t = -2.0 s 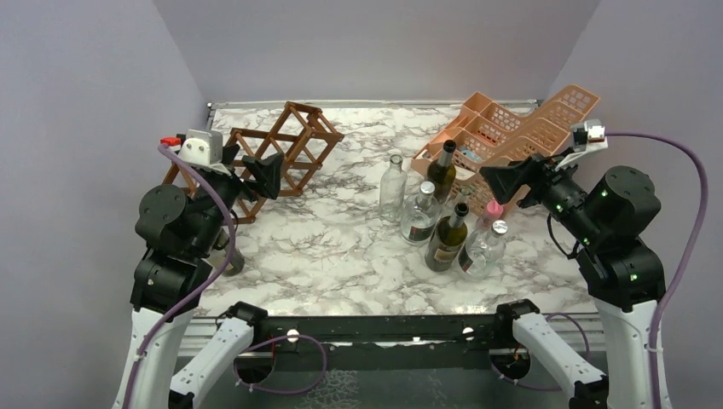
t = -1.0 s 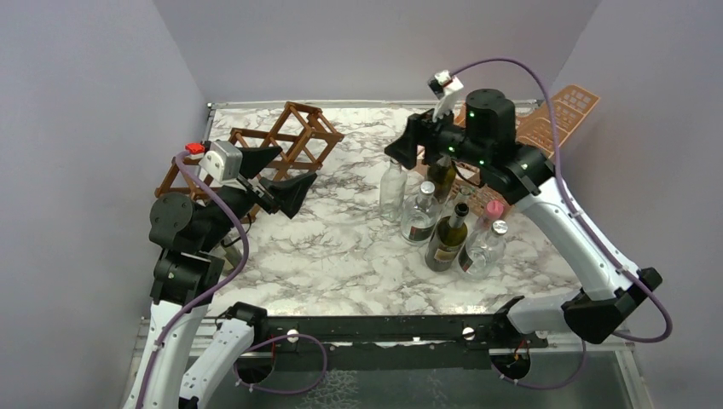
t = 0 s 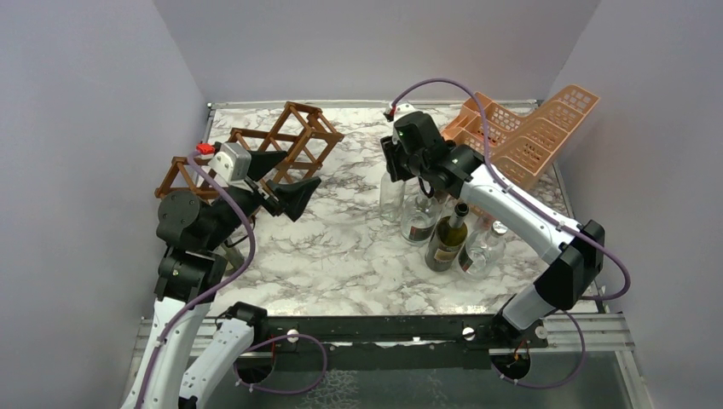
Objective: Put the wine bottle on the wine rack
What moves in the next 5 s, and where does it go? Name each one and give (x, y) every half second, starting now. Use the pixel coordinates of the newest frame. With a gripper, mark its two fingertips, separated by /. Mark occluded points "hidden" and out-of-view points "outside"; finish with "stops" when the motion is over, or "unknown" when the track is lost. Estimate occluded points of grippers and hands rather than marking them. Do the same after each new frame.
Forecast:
clear glass bottle: (392, 192) (387, 197) (382, 202) (377, 211) (378, 218) (376, 217) (370, 212) (359, 204) (343, 197) (333, 192) (331, 193)
robot's left gripper: (288, 151)/(319, 175) (306, 153)/(333, 175) (333, 176)/(356, 194) (351, 201)/(375, 218) (362, 208)/(379, 234) (370, 219)/(380, 249) (367, 222)/(373, 245) (351, 188)/(356, 212) (348, 174)/(348, 194) (348, 179)/(346, 198) (349, 181)/(346, 199)
robot's right gripper: (388, 168)/(401, 163) (386, 168)/(395, 164) (380, 176)/(388, 170) (380, 190)/(387, 184) (380, 205)/(384, 196) (377, 208)/(380, 197) (378, 205)/(379, 194) (392, 215)/(401, 187) (375, 200)/(392, 180) (364, 221)/(379, 205) (361, 229)/(373, 218)

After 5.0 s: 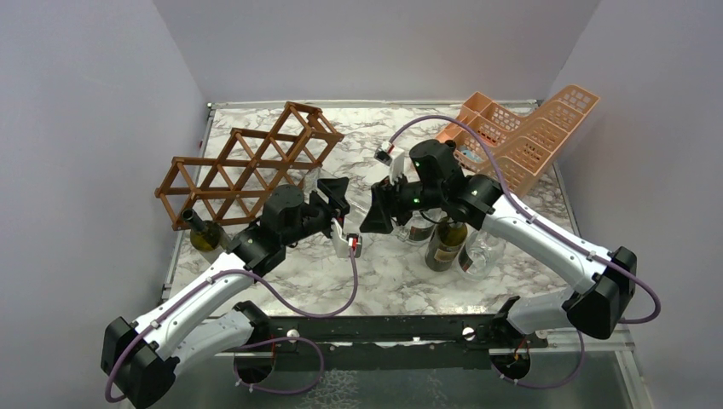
clear glass bottle: (331, 193) (330, 193) (330, 193) (338, 186) (342, 194) (330, 206) (313, 207) (306, 200) (295, 190) (288, 183) (284, 179)
robot's left gripper: (349, 181)/(346, 199) (347, 181)/(345, 201) (346, 182)/(345, 201) (349, 173)/(348, 204) (319, 157)/(342, 192) (262, 127)/(304, 133) (261, 138)/(302, 141) (264, 142)/(306, 145) (276, 142)/(318, 146) stops
robot's right gripper: (361, 229)/(373, 218) (359, 227)/(372, 217) (359, 227)/(371, 217) (365, 221)/(379, 211) (366, 220)/(381, 210) (343, 238)/(358, 227) (320, 227)/(336, 218) (313, 220)/(330, 212) (296, 207)/(313, 200) (292, 200)/(308, 195) (287, 193)/(303, 190)

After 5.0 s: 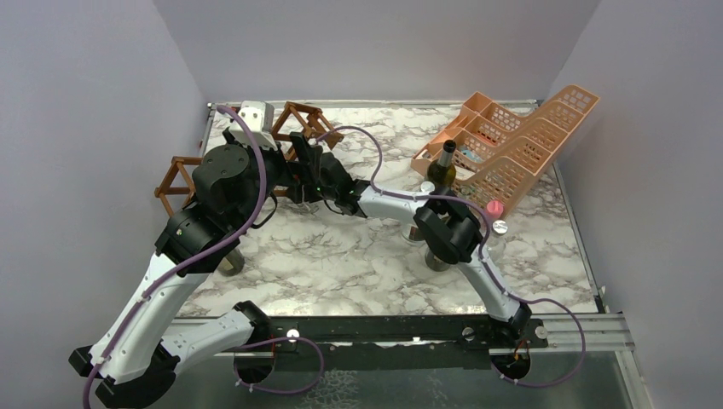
green wine bottle: (215, 245) (215, 245) (215, 245) (215, 245) (215, 245) (215, 245) (215, 245) (228, 245) (250, 246) (291, 245) (306, 247)
robot's left gripper: (277, 142)/(319, 147) (277, 143)/(319, 147) (274, 142)/(316, 146) (260, 123)/(305, 128) (227, 112)/(275, 116) (207, 117)/(255, 123) (208, 122)/(256, 128) (216, 121)/(264, 127) (217, 122)/(265, 127) (237, 131)/(283, 137) (246, 131)/(291, 136)
robot's right gripper: (287, 193)/(303, 190) (286, 190)/(302, 188) (293, 188)/(317, 185) (293, 169)/(313, 163) (248, 210)/(264, 191) (201, 240)/(215, 214) (189, 233)/(200, 211) (192, 228)/(196, 217) (223, 229)/(228, 219) (275, 230)/(280, 220) (283, 236)/(294, 217)

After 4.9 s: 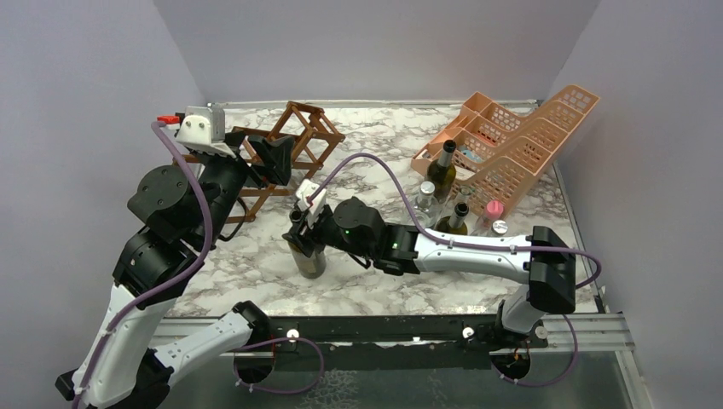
green wine bottle: (306, 247) (305, 247) (317, 242) (357, 240) (365, 238) (360, 239) (356, 240) (350, 234) (339, 224) (320, 219) (313, 215)
robot's left gripper: (246, 131)/(291, 136) (244, 133)/(290, 137) (250, 142)/(295, 148) (312, 194)/(342, 213) (354, 224)/(367, 257) (369, 231)/(374, 263) (366, 231)/(370, 264) (361, 216)/(365, 249) (348, 205)/(350, 235) (338, 202)/(335, 227) (335, 201)/(330, 221)
robot's right gripper: (283, 236)/(294, 217) (283, 226)/(291, 215) (305, 218)/(314, 209) (351, 206)/(362, 200) (363, 203)/(374, 197) (352, 221)/(359, 211) (353, 228)/(359, 216) (365, 235)/(379, 208) (380, 235)/(400, 212) (354, 252)/(373, 232) (345, 264)/(359, 249)

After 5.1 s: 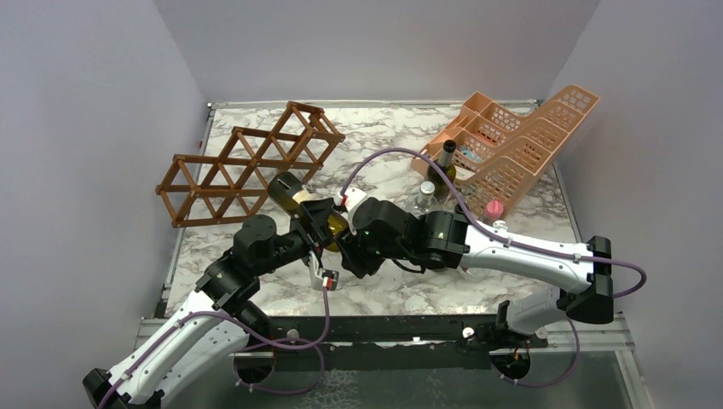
green wine bottle: (312, 215) (311, 215) (316, 214) (334, 200) (351, 196) (319, 225) (291, 246) (272, 238) (264, 231) (257, 224) (254, 217)
robot's left gripper: (335, 201)/(329, 221) (334, 202)/(328, 222) (333, 203)/(327, 224) (332, 196)/(328, 220) (298, 165)/(325, 197) (252, 121)/(299, 131) (250, 131)/(295, 139) (246, 137)/(292, 147) stops
robot's right gripper: (344, 264)/(358, 249) (344, 261)/(352, 252) (344, 261)/(352, 253) (363, 246)/(372, 239) (374, 243)/(383, 237) (352, 266)/(360, 258) (320, 279)/(327, 272) (298, 278)/(306, 272) (285, 269)/(294, 264) (277, 264)/(286, 260) (270, 254)/(279, 251)

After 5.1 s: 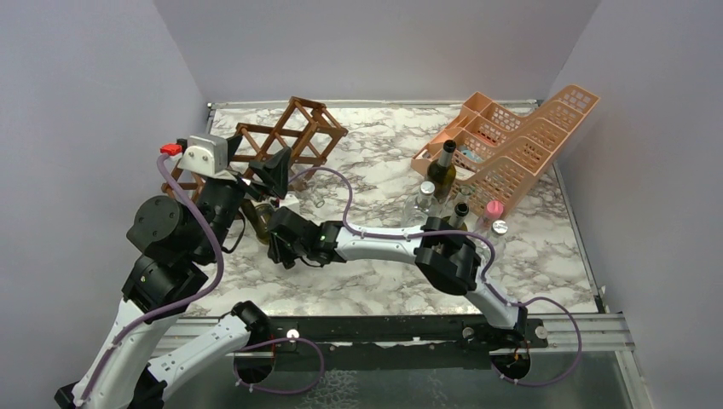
green wine bottle: (253, 215) (253, 210) (247, 201) (243, 196) (239, 192) stops
robot's left gripper: (243, 135)/(289, 147) (245, 134)/(292, 146) (246, 134)/(292, 146) (245, 134)/(291, 147) (245, 135)/(291, 147) (245, 135)/(291, 147) (244, 134)/(291, 147) (238, 133)/(285, 145) (252, 139)/(297, 153) (299, 163)/(335, 185) (328, 165)/(357, 192)
robot's right gripper: (271, 252)/(280, 250) (272, 249)/(280, 246) (266, 240)/(274, 236) (261, 235)/(271, 231) (256, 224)/(266, 220) (254, 221)/(264, 217) (253, 219)/(269, 213) (270, 200)/(287, 193) (338, 182)/(359, 173) (413, 177)/(441, 171) (444, 197)/(474, 197)

